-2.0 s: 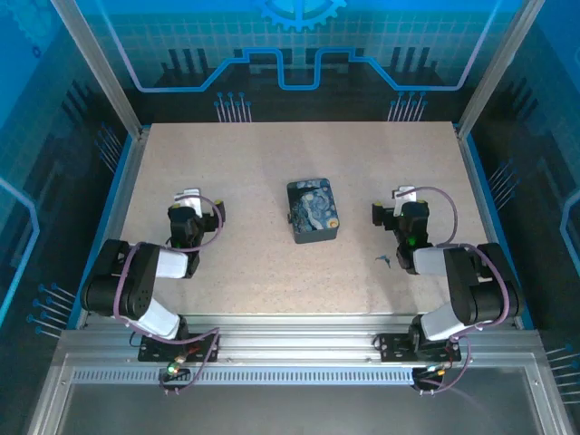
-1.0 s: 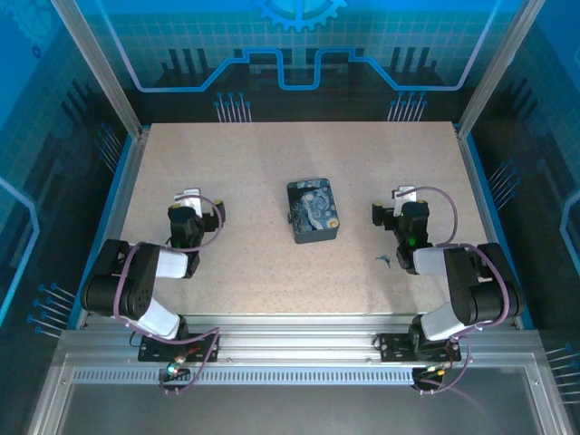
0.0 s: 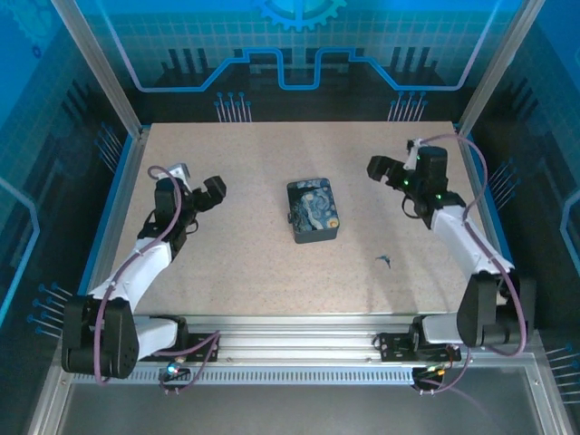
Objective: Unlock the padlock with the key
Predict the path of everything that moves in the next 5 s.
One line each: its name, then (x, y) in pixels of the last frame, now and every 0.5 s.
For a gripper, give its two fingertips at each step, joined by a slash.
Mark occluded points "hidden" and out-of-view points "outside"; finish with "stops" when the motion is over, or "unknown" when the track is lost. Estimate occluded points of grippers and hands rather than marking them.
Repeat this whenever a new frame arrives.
Starry Night tin box: (313, 210) (313, 210) (302, 217) (298, 219) (298, 220) (297, 223) (288, 221) (295, 214) (304, 208) stops
small blue padlock: (290, 218) (290, 218) (280, 229) (277, 233) (278, 235) (280, 240) (284, 245) (297, 238) (304, 231) stops
robot's left gripper: (191, 193)/(217, 181) (217, 218)/(239, 207) (219, 229)/(241, 217) (236, 197)/(258, 185) (269, 186)/(290, 178) (273, 203)/(291, 196) (257, 222)/(276, 214) (267, 217)/(285, 209) (276, 212)/(294, 203) (275, 210)/(295, 201) (264, 213)/(285, 205)
robot's right gripper: (373, 163)/(400, 172) (321, 173)/(345, 181) (291, 186)/(313, 190) (306, 193)/(333, 195) (318, 240)/(344, 247) (306, 230)/(325, 237) (302, 212)/(317, 218) (309, 197)/(324, 203) (318, 192)/(333, 199) (316, 191)/(336, 201) (342, 190)/(364, 198)

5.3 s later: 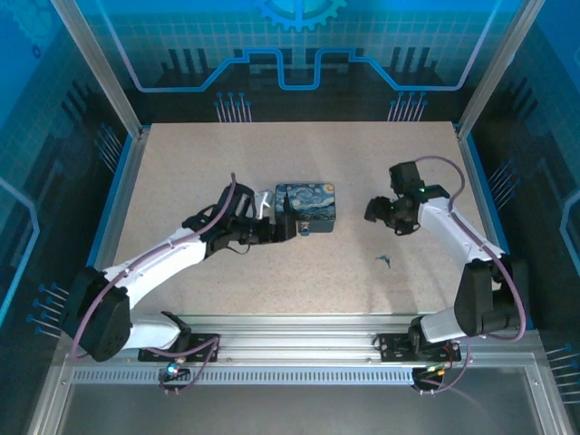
small keys on a ring: (384, 260) (384, 260) (384, 260) (384, 260) (385, 260) (385, 260) (379, 255) (370, 225) (350, 214) (329, 210) (318, 206)
robot's left gripper: (275, 234)/(296, 231) (311, 273)/(333, 273) (325, 276)/(346, 278) (325, 277)/(346, 278) (325, 277)/(345, 279) (324, 278)/(344, 279) (322, 280)/(342, 281) (302, 257)/(320, 254) (300, 210)/(312, 207) (309, 206)/(316, 204) (312, 203)/(315, 203)
robot's right gripper: (371, 216)/(394, 224) (386, 244)/(404, 252) (382, 250)/(397, 257) (382, 252)/(395, 257) (377, 254)/(391, 259) (383, 257)/(389, 259) (380, 256)/(380, 256) (374, 224)/(375, 224) (336, 205)/(337, 205) (324, 202)/(325, 202) (322, 203)/(322, 204)

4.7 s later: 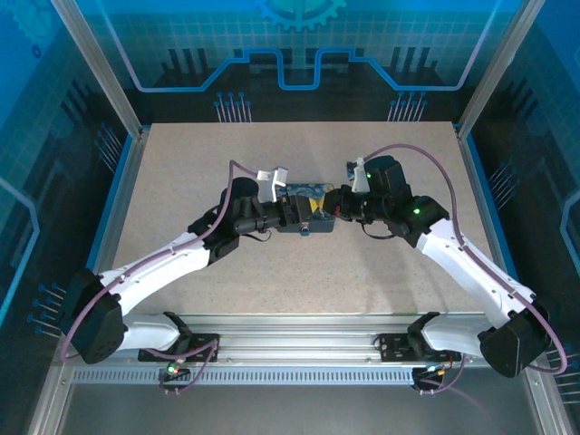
small keys on a ring: (320, 208) (317, 205) (309, 206) (304, 220) (304, 218) (308, 213) (309, 214) (308, 215) hidden hidden hidden
robot's left gripper: (310, 206)/(316, 204) (313, 202)/(313, 202) (302, 199)/(302, 199) (299, 220)/(299, 220) (299, 216)/(300, 216) (305, 209)/(305, 209) (306, 207)/(306, 207) (300, 205)/(306, 204) (268, 202)/(285, 191) (269, 193)/(280, 179) (280, 174)/(287, 160)
robot's right gripper: (322, 203)/(322, 203) (321, 203)/(322, 203) (329, 210)/(340, 214) (331, 219)/(344, 221) (322, 205)/(328, 206) (311, 207)/(314, 206) (312, 208)/(313, 208) (314, 212)/(314, 212) (318, 203)/(319, 203) (321, 177)/(322, 177) (311, 170)/(311, 169)

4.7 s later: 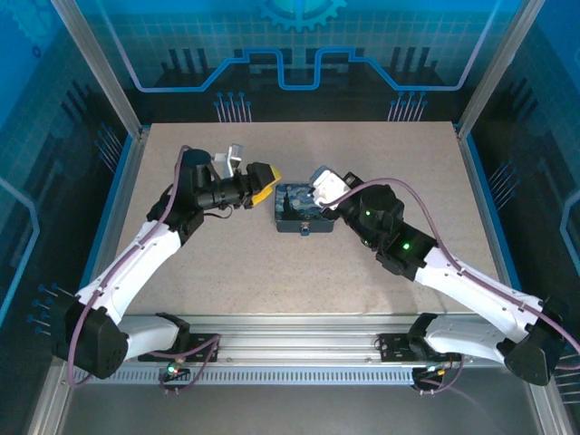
small keys on a ring: hidden hidden hidden (301, 176) (299, 178) (294, 185) (296, 190) (302, 188) (302, 188) (303, 187) (316, 182)
robot's left gripper: (271, 188)/(279, 176) (287, 169)/(293, 154) (297, 168)/(300, 160) (299, 164)/(300, 164) (296, 169)/(296, 169) (288, 177)/(288, 177) (293, 183)/(293, 183) (299, 180)/(299, 180) (299, 179)/(299, 179) (296, 179)/(300, 176) (279, 204)/(297, 199)
robot's right gripper: (319, 172)/(320, 172) (307, 172)/(308, 171) (304, 174)/(304, 174) (304, 175)/(305, 174) (312, 183)/(321, 172) (332, 185)/(345, 180) (317, 191)/(321, 195) (308, 189)/(308, 191) (305, 190)/(305, 190) (305, 189)/(305, 189) (336, 190)/(336, 190)

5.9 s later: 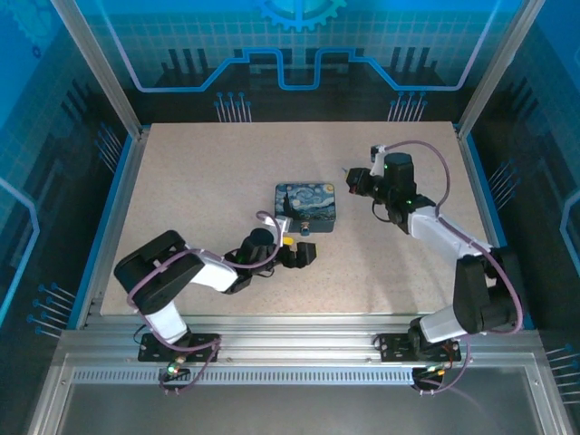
Starry Night tin box: (304, 208) (306, 206) (307, 204) (307, 203) (311, 201) (314, 199) (317, 198) (319, 198) (321, 196) (322, 194) (323, 192)
small blue padlock: (304, 231) (306, 229) (308, 228) (310, 226) (314, 223) (316, 221) (318, 220) (320, 219) (323, 217) (323, 212) (324, 209)
small keys on a ring: (347, 172) (342, 173) (338, 175) (335, 175) (333, 176) (334, 176) (335, 177) stops
robot's left gripper: (293, 240)/(315, 246) (301, 230)/(323, 238) (307, 230)/(327, 238) (303, 225)/(327, 232) (311, 223)/(326, 228) (315, 224)/(329, 228) (318, 224)/(334, 227) (315, 222)/(334, 225) (322, 221)/(338, 224) (323, 217)/(337, 219) (326, 215)/(339, 217)
robot's right gripper: (348, 174)/(349, 174) (343, 173)/(343, 173) (337, 177)/(337, 177) (334, 177)/(335, 177) stops

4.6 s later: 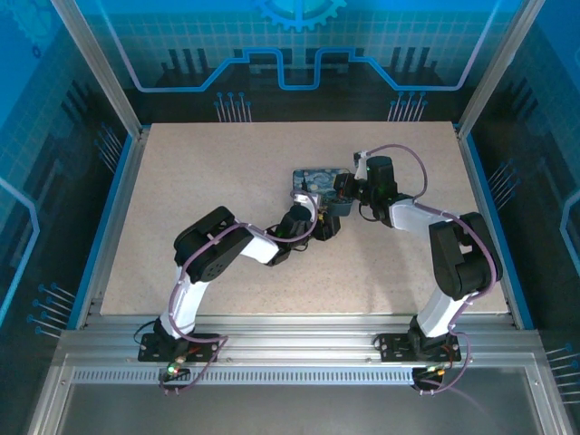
Starry Night tin box: (323, 193) (323, 192) (322, 197) (321, 204) (319, 206) (317, 206) (315, 206) (313, 205) (311, 205) (309, 204) (306, 205)
small blue padlock: (324, 211) (324, 209) (321, 215) (318, 224) (316, 227) (315, 227) (315, 227) (313, 227) (311, 226) stops
small keys on a ring: (336, 179) (336, 181) (340, 184) (344, 188) (345, 192) (345, 198) (345, 203) (344, 205) (342, 205) (340, 206) (338, 206)
robot's left gripper: (323, 217)/(337, 219) (326, 215)/(337, 217) (329, 217)/(330, 217) (323, 227)/(323, 227) (314, 242)/(316, 243) (316, 237)/(324, 239) (319, 232)/(328, 234) (313, 233)/(319, 234) (311, 234)/(316, 234) (315, 229)/(324, 230) (313, 230)/(320, 230)
robot's right gripper: (335, 180)/(335, 180) (335, 181)/(336, 181) (336, 180)/(336, 180) (343, 182)/(344, 182) (360, 196)/(360, 196) (355, 207)/(356, 207) (350, 205)/(351, 205) (348, 206)/(348, 206) (346, 206)/(347, 206) (342, 206)/(343, 206) (341, 206)/(341, 206)

